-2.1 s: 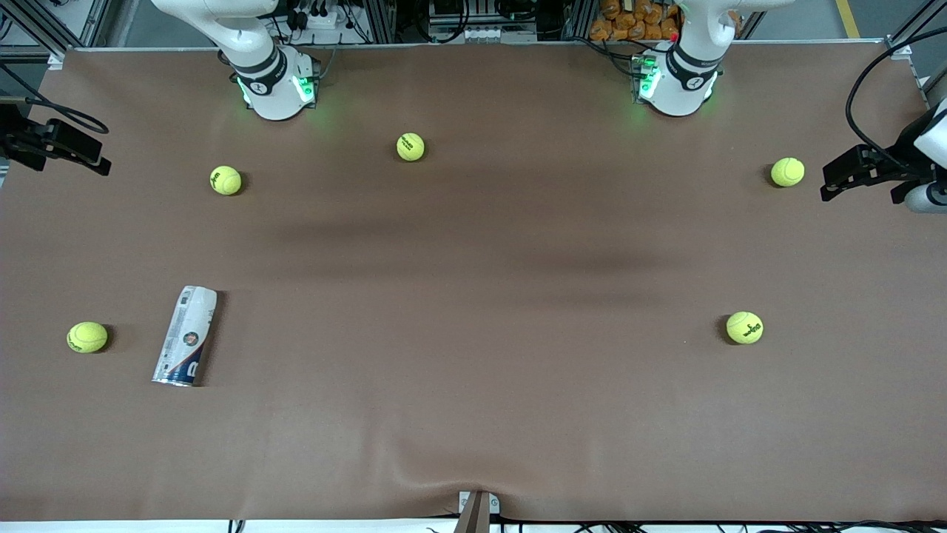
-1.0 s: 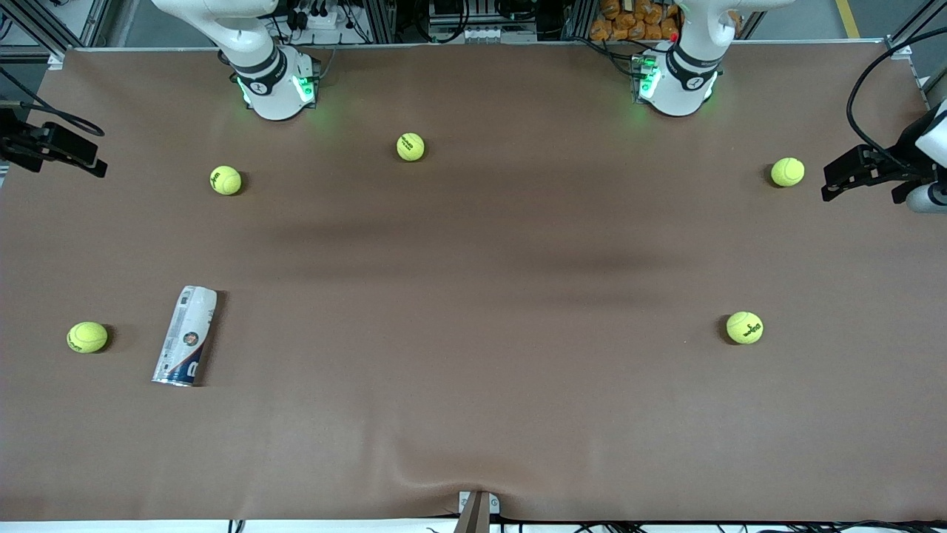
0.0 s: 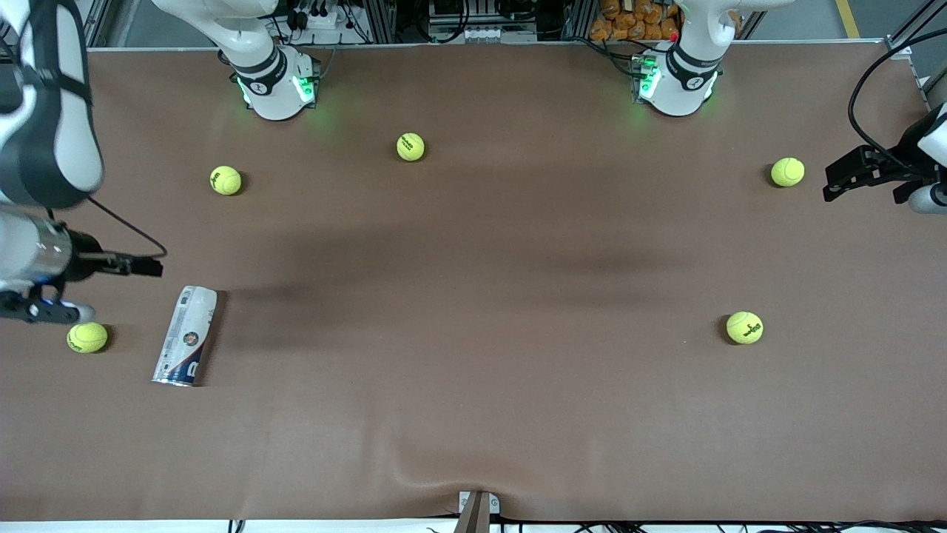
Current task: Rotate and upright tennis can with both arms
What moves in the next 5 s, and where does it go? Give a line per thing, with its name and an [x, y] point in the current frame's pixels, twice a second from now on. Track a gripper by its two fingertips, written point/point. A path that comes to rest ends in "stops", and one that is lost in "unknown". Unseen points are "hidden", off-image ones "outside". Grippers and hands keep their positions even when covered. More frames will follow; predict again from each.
white and blue tennis can: [186, 336] [186, 336] [186, 336] [186, 336] [197, 336] [282, 332] [367, 329] [431, 311] [444, 291] [450, 290] [449, 280]
robot's left gripper: [828, 197]/[892, 198] [828, 197]/[893, 198] [829, 197]/[893, 198] [829, 197]/[893, 198] [830, 197]/[894, 198] [831, 197]/[895, 197] [830, 198]/[894, 198] [826, 202]/[890, 202] [827, 203]/[891, 206] [821, 220]/[878, 223] [768, 233]/[812, 239]
robot's right gripper: [109, 267]/[158, 272] [139, 313]/[182, 316] [159, 329]/[199, 330] [168, 329]/[206, 330] [178, 330]/[205, 328] [203, 354]/[231, 340] [313, 345]/[333, 318] [419, 319]/[426, 288] [443, 308]/[441, 281] [447, 315]/[443, 281] [455, 280]/[460, 243]

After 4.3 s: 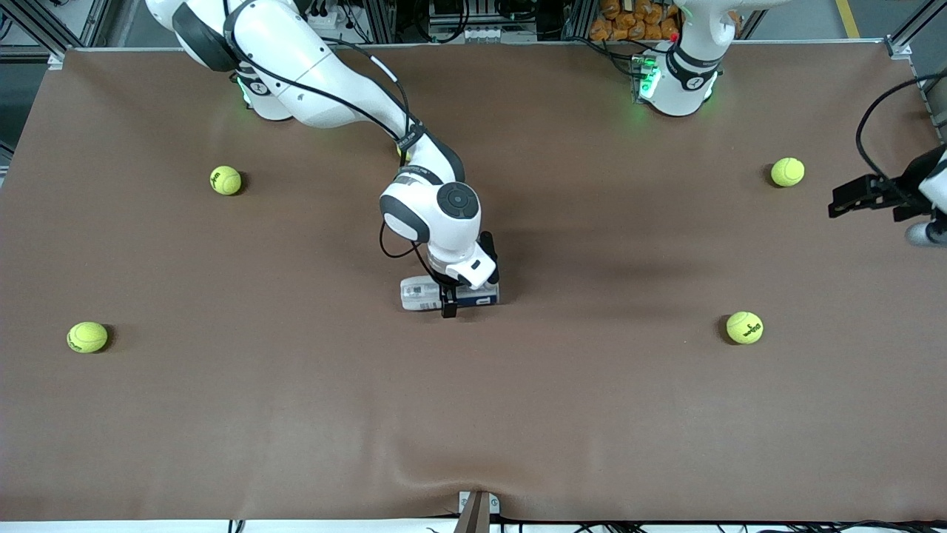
white and blue tennis can: [450, 293] [449, 283] [449, 273] [448, 267] [449, 283] [450, 300] [451, 304] stops
robot's left gripper: [833, 212]/[893, 214] [786, 229]/[835, 234] [743, 244]/[778, 249] [708, 257]/[733, 261] [662, 277]/[676, 284] [615, 291]/[621, 294] [571, 301]/[579, 304] [549, 313]/[554, 314] [523, 312]/[529, 312] [502, 309]/[508, 306] [496, 307]/[503, 303]
robot's right gripper: [445, 313]/[441, 279] [452, 291]/[453, 255] [426, 288]/[444, 251] [325, 311]/[363, 282] [178, 302]/[233, 286] [76, 236]/[134, 232] [42, 173]/[99, 177] [20, 162]/[80, 165] [2, 170]/[65, 174] outside/[63, 175] [10, 166]/[75, 169]

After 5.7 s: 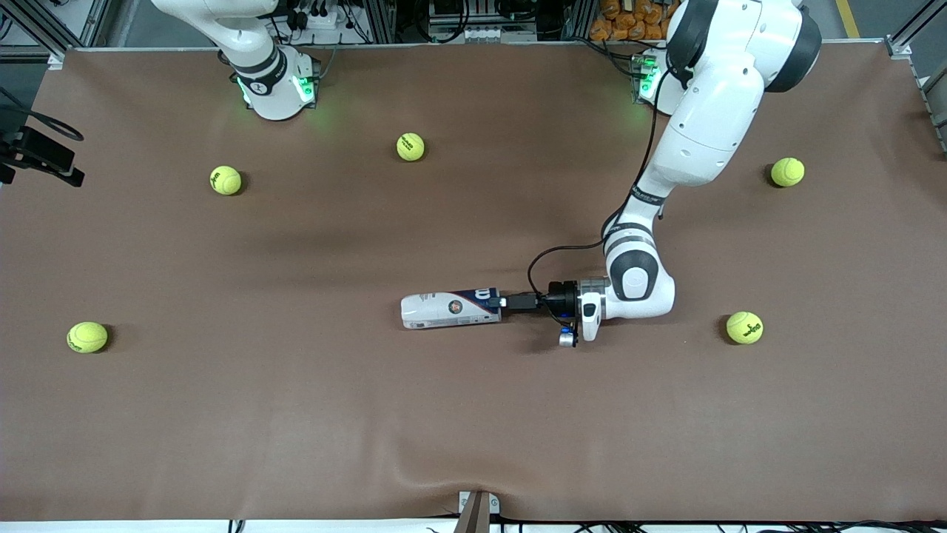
white and blue tennis can: [451, 309] [450, 308] [443, 306] [432, 302] [432, 289] [445, 287] [462, 285] [471, 274] [477, 260] [482, 251] [482, 249]
robot's left gripper: [489, 303]/[494, 301] [487, 302]/[488, 301] [484, 308]/[485, 308] [471, 301]/[471, 301] [467, 289]/[467, 288] [471, 287]/[472, 286] [468, 279]/[470, 279] [462, 264]/[465, 263] [476, 243]/[478, 243] [464, 234]/[466, 233] [465, 237]/[467, 236]

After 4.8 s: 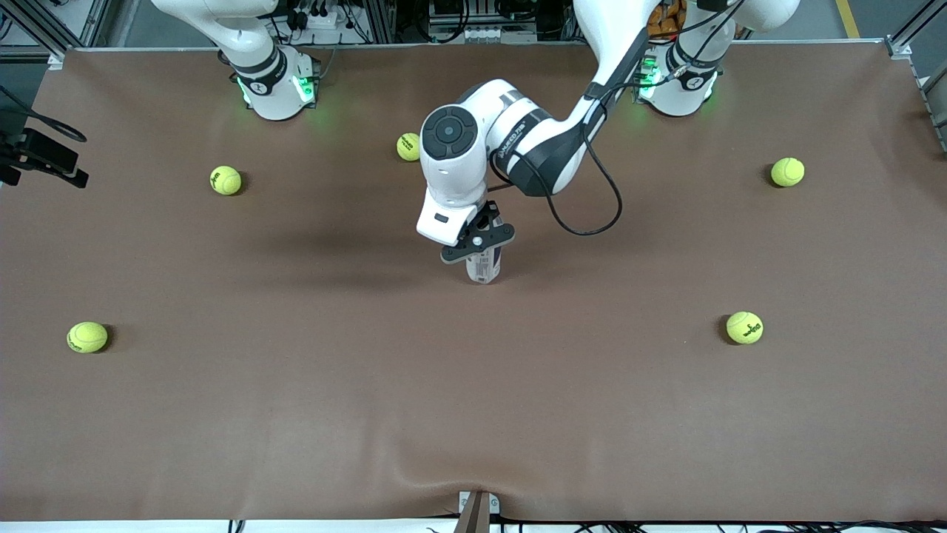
robot's left gripper: [465, 236]/[467, 235] [465, 237]/[467, 236] [466, 240]/[468, 239] [462, 242]/[471, 239] [456, 244]/[474, 237] [449, 249]/[493, 234] [480, 254]/[528, 236] [572, 278]/[622, 257] [643, 286]/[696, 268] [736, 275]/[790, 262] [794, 242]/[854, 233]

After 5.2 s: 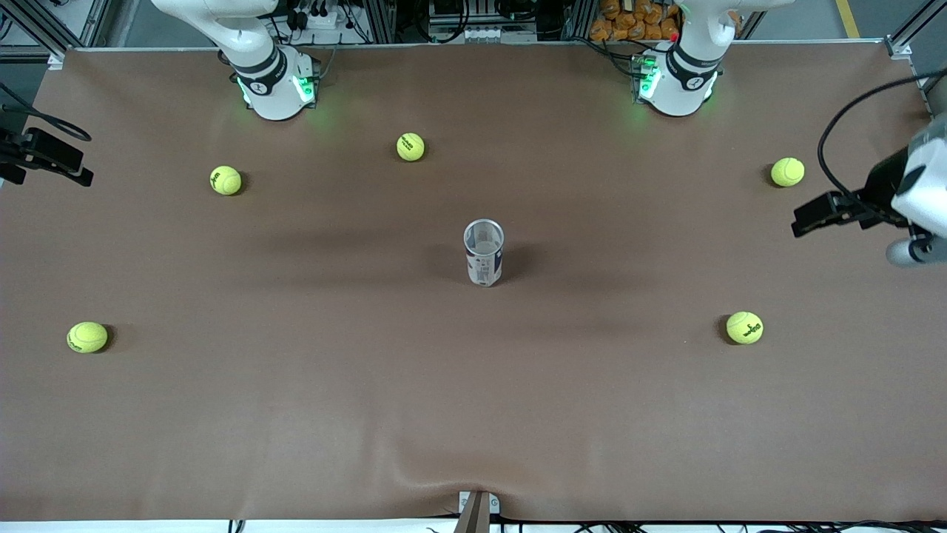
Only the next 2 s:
robot's left gripper: [797, 231]/[857, 222] [784, 194]/[843, 187] [806, 218]/[867, 210] [810, 218]/[871, 212] [832, 215]/[896, 213]

